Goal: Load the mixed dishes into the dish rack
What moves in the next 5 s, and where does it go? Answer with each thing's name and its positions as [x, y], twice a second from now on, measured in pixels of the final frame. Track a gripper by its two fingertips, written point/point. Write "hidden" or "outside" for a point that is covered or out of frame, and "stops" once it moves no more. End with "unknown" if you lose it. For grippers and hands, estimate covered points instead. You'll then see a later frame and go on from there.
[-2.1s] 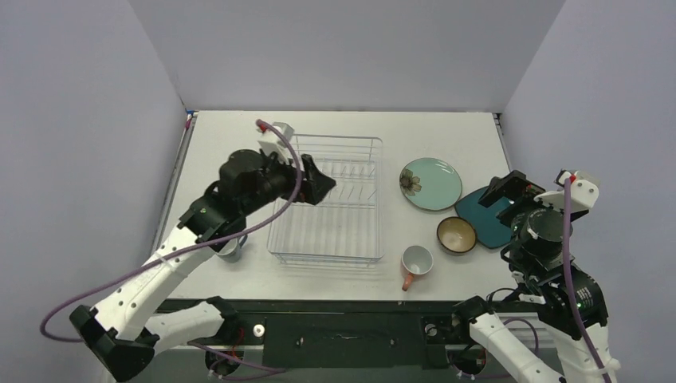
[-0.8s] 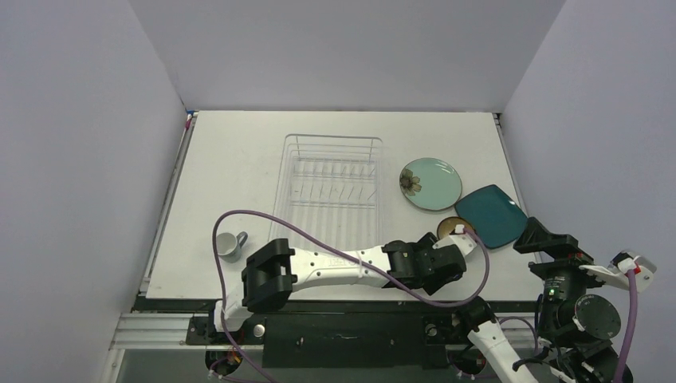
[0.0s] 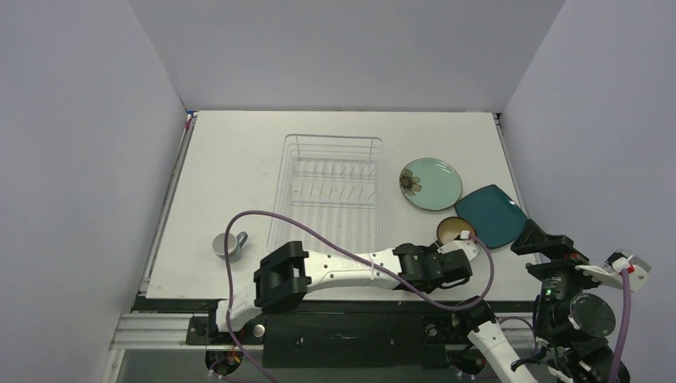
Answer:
orange mug: hidden hidden [413, 271] [377, 208] [355, 196] [344, 193] [343, 191] [342, 195] [342, 198] [345, 200] [360, 211]
robot's left gripper: [421, 267]/[428, 276] [422, 272]/[424, 275] [422, 276]/[423, 278] [390, 209]/[392, 211] [338, 193]/[339, 193] [336, 187]/[336, 188] [333, 188]/[332, 189] [333, 191]/[333, 192] [333, 193]/[333, 193] [331, 189]/[332, 195] [266, 180]/[293, 180]
robot's right gripper: [528, 218]/[562, 241] [526, 218]/[560, 241] [526, 218]/[559, 241] [506, 214]/[541, 234] [417, 204]/[448, 211] [360, 207]/[370, 207] [357, 199]/[359, 199] [348, 190]/[353, 195] [341, 189]/[346, 194] [344, 192]/[351, 199] [357, 201]/[377, 208]

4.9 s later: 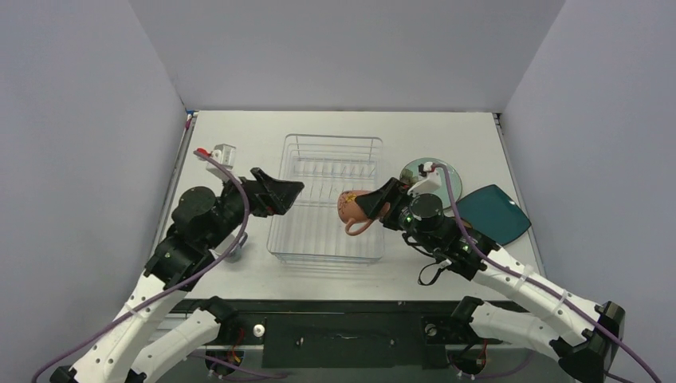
orange mug: [360, 208] [357, 228] hidden hidden hidden hidden [360, 234] stops
robot's left gripper: [277, 183]/[302, 183] [241, 181]/[274, 180] [248, 182]/[280, 181] [252, 183]/[284, 182] [255, 184]/[286, 183] [255, 185]/[286, 183] [256, 187]/[287, 186] [266, 189]/[296, 190] [276, 191]/[306, 195] [279, 186]/[308, 194] [281, 188]/[310, 197]
robot's right gripper: [358, 199]/[376, 206] [344, 215]/[371, 215] [345, 219]/[372, 214] [352, 228]/[377, 222] [350, 232]/[374, 225] [348, 234]/[371, 227] [344, 230]/[375, 221] [394, 196]/[425, 199] [464, 193]/[491, 211] [513, 229]/[522, 258] [505, 233]/[506, 252]

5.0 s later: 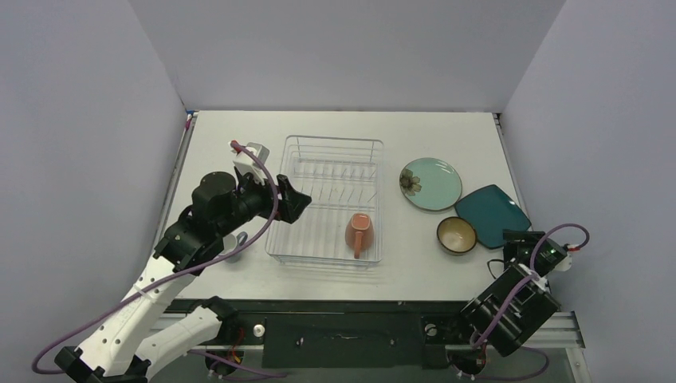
dark teal square plate: [492, 216] [491, 213] [490, 211] [496, 214] [498, 207] [467, 184] [436, 160] [395, 166] [365, 174] [356, 177] [354, 182]
robot's left gripper: [281, 188]/[310, 197] [283, 189]/[311, 198] [282, 189]/[311, 199] [285, 191]/[313, 200] [286, 191]/[314, 200] [291, 190]/[319, 199] [320, 185]/[343, 189] [339, 178]/[360, 177] [341, 181]/[350, 180] [337, 178]/[339, 178] [336, 185]/[337, 184]
robot's right gripper: [505, 231]/[505, 249] [499, 229]/[499, 236] [496, 232]/[496, 235] [505, 233]/[505, 236] [509, 227]/[508, 230] [500, 201]/[501, 204] [462, 173]/[462, 176] [419, 180]/[420, 182] [393, 188]/[394, 190] [381, 189]/[385, 193] [371, 187]/[381, 192]

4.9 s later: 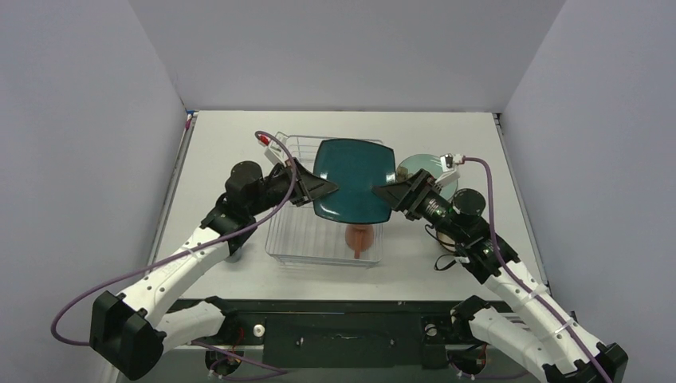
dark teal square plate: [354, 181] [357, 184] [357, 181] [372, 170] [386, 162] [384, 163] [376, 164] [373, 168] stops
robot's left gripper: [336, 185]/[337, 185] [338, 189]/[339, 188] [338, 186]/[339, 185] [306, 182]/[328, 178] [284, 187]/[311, 187] [286, 194]/[313, 194] [285, 194]/[311, 194] [283, 194]/[310, 194] [285, 194]/[312, 196] stops
robot's right gripper: [373, 189]/[383, 194] [373, 183]/[383, 187] [369, 183]/[370, 184] [382, 169]/[386, 171] [397, 162]/[403, 163] [391, 157]/[397, 158] [381, 161]/[386, 161] [375, 166]/[381, 166] [372, 169]/[378, 169] [367, 170]/[376, 170] [370, 169]/[387, 169]

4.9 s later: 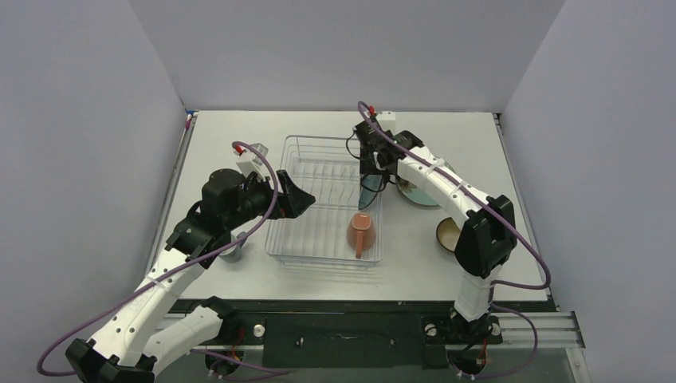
light green flower plate: [426, 180] [426, 180] [426, 180] [426, 180] [425, 178] [424, 176] [424, 174] [443, 159] [423, 139] [356, 160] [326, 173]
robot's left gripper: [288, 196]/[314, 197] [289, 198]/[314, 198] [298, 206]/[321, 204] [308, 205]/[329, 202] [307, 203]/[327, 200] [308, 203]/[329, 201] [310, 204]/[330, 202] [312, 206]/[334, 204] [308, 172]/[333, 170] [292, 157]/[317, 150] [303, 172]/[310, 169]
robot's right gripper: [369, 169]/[386, 169] [387, 159]/[407, 161] [449, 181]/[462, 189] [452, 190]/[458, 198] [451, 192]/[455, 200] [447, 185]/[450, 191] [445, 187]/[446, 188] [468, 174]/[468, 176] [449, 147]/[450, 149] [379, 161]/[381, 163] [357, 174]/[358, 175]

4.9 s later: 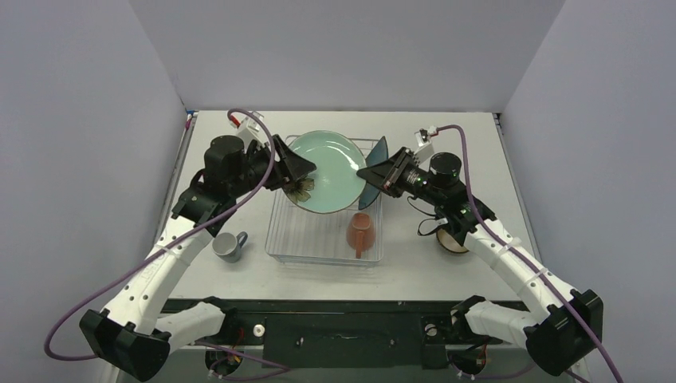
light green flower plate: [324, 171] [332, 179] [340, 188] [351, 192] [352, 178] [353, 163] [360, 163] [356, 172] stops
robot's left gripper: [301, 171]/[314, 165] [312, 183]/[314, 182] [315, 185]/[317, 184] [284, 187]/[308, 179] [249, 190]/[281, 185] [250, 195]/[281, 192] [252, 196]/[284, 194] [255, 196]/[286, 194] [260, 196]/[290, 195] [266, 195]/[295, 194] [280, 199]/[307, 197]
robot's right gripper: [357, 172]/[359, 174] [354, 189]/[360, 192] [343, 192]/[346, 193] [362, 193]/[366, 194] [362, 153]/[369, 154] [355, 159]/[361, 159] [363, 163]/[368, 163] [358, 177]/[364, 177] [356, 177]/[370, 177] [345, 170]/[372, 167] [407, 197]/[435, 197]

